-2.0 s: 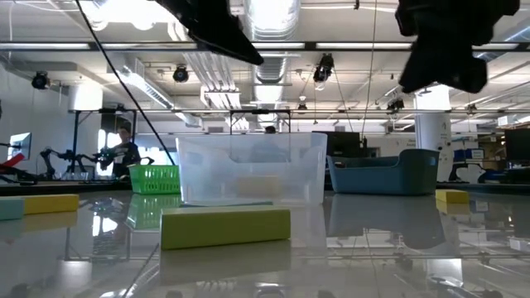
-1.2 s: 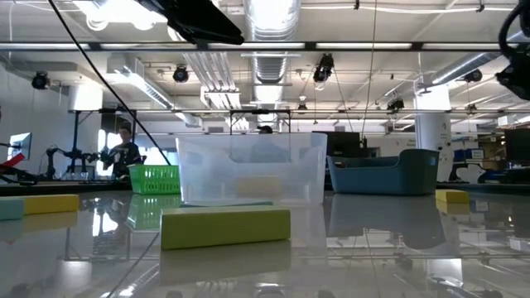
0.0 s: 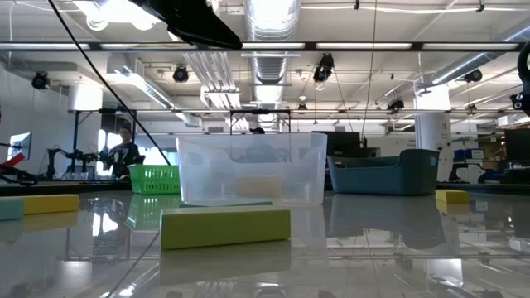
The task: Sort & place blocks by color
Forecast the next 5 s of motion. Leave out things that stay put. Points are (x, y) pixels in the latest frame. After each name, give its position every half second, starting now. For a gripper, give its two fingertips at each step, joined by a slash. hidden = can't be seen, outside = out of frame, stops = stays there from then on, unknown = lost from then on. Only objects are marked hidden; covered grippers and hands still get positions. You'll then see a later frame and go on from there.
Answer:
light blue block: hidden hidden (433, 91) (388, 112) (374, 156) hidden hidden hidden hidden hidden hidden
robot's left gripper: (239, 46)/(237, 42) (239, 45)/(238, 42) (239, 46)/(238, 43) (230, 49)/(230, 47) (228, 44)/(228, 42) (228, 44)/(228, 43) (227, 45)/(228, 42) (197, 80)/(200, 75) (129, 124)/(133, 119) (57, 161)/(59, 160) (62, 179)/(65, 183)
robot's right gripper: outside outside (417, 98)/(426, 99) (378, 116)/(383, 115) (368, 158)/(372, 157) (369, 176)/(372, 174) (367, 169)/(371, 168) (354, 113)/(359, 114) (337, 52)/(339, 56) stops

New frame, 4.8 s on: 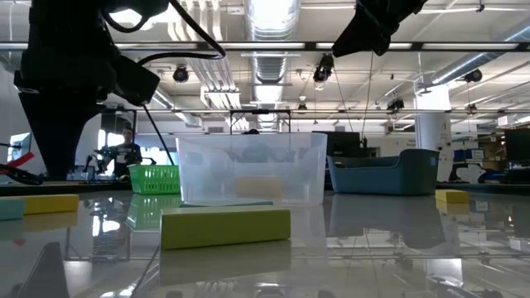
yellow block: (41, 204) (41, 204) (40, 204) (38, 185) (57, 106) (135, 88) (203, 100) (243, 138) (254, 169) (256, 182) (257, 187)
robot's left gripper: (58, 175)/(61, 177) (60, 195)/(62, 199) (64, 200)/(65, 203) (69, 188)/(68, 189) (98, 101)/(93, 97) (171, 75)/(168, 70) (231, 97)/(227, 95) (268, 127)/(265, 129) (272, 167)/(269, 170) (275, 169)/(270, 173) (278, 118)/(275, 118)
robot's right gripper: (336, 49)/(337, 54) (337, 46)/(338, 50) (339, 43)/(339, 48) (347, 48)/(347, 53) (356, 34)/(354, 41) (375, 2)/(370, 12) outside outside outside outside outside

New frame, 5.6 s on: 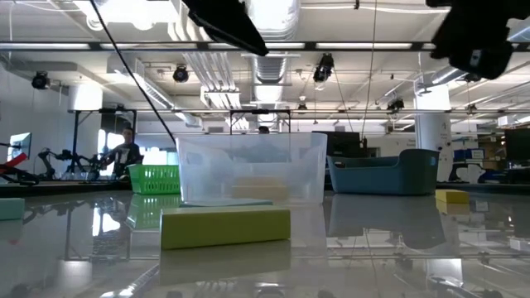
robot's left gripper: (263, 55)/(261, 49) (249, 25)/(248, 17) (247, 27)/(246, 20) (246, 30)/(246, 25) (246, 31)/(246, 26) (246, 30)/(246, 26) (256, 7)/outside outside outside outside outside
robot's right gripper: (436, 40)/(435, 51) outside outside outside outside outside (441, 83)/(449, 94) outside/(331, 4) outside stops

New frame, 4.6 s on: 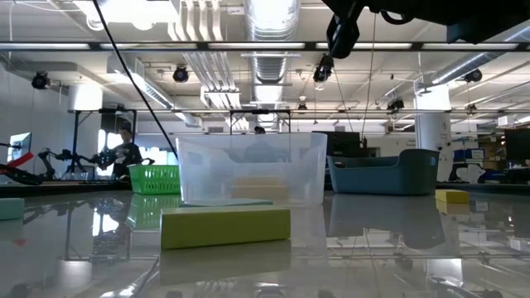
green block: hidden hidden hidden (265, 19) (190, 117) (160, 167) hidden hidden hidden hidden hidden
robot's left gripper: outside outside outside (274, 17)/(276, 23) (187, 106)/(192, 112) (156, 152)/(165, 159) (167, 137)/(176, 142) (195, 86)/(203, 87) (196, 77)/(203, 81) (191, 85)/(198, 91) (193, 85)/(200, 90)
robot's right gripper: outside outside outside outside/(307, 5) (319, 4)/(322, 35) (319, 10)/(321, 40) (319, 15)/(323, 45) (363, 108)/(382, 123) (425, 157)/(454, 154) (438, 167)/(467, 162) (438, 190)/(469, 187)

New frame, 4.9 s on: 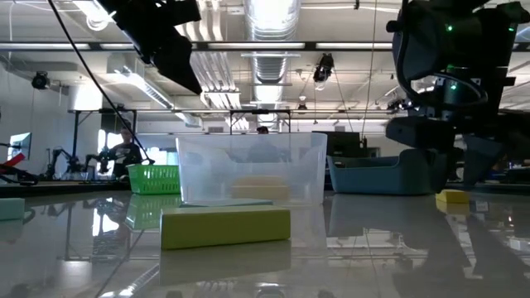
yellow block: (451, 196) (437, 196) (399, 158) (346, 124) (287, 97) (277, 187) (270, 195) stops
robot's left gripper: (193, 84)/(199, 90) (200, 78)/(208, 83) (205, 74)/(213, 77) (207, 68)/(215, 70) (211, 63)/(220, 65) (210, 65)/(220, 66) (213, 66)/(218, 55) (117, 112)/(122, 94) outside outside outside
robot's right gripper: (440, 186)/(470, 182) (443, 196)/(459, 195) (429, 177)/(437, 177) (345, 102)/(350, 104) (302, 102)/(305, 103) (292, 100)/(298, 104) (296, 99)/(299, 102) (299, 71)/(301, 74) stops

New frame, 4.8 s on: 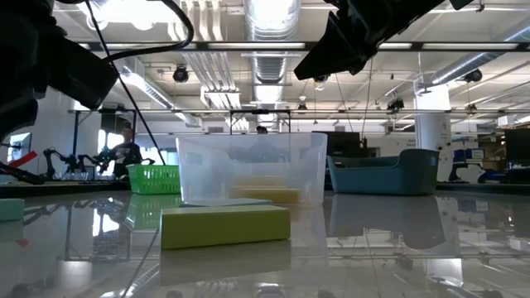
light blue block: (7, 209) (7, 209) (26, 192) (122, 99) hidden hidden hidden (293, 1) (295, 5) (293, 8) (331, 72)
robot's left gripper: outside outside outside (136, 104)/(129, 99) outside outside outside outside outside outside (262, 18)/(266, 8)
robot's right gripper: (300, 72)/(301, 75) (301, 73)/(302, 76) (304, 70)/(305, 72) (307, 46)/(307, 49) outside outside outside outside outside outside (322, 46)/(325, 47)

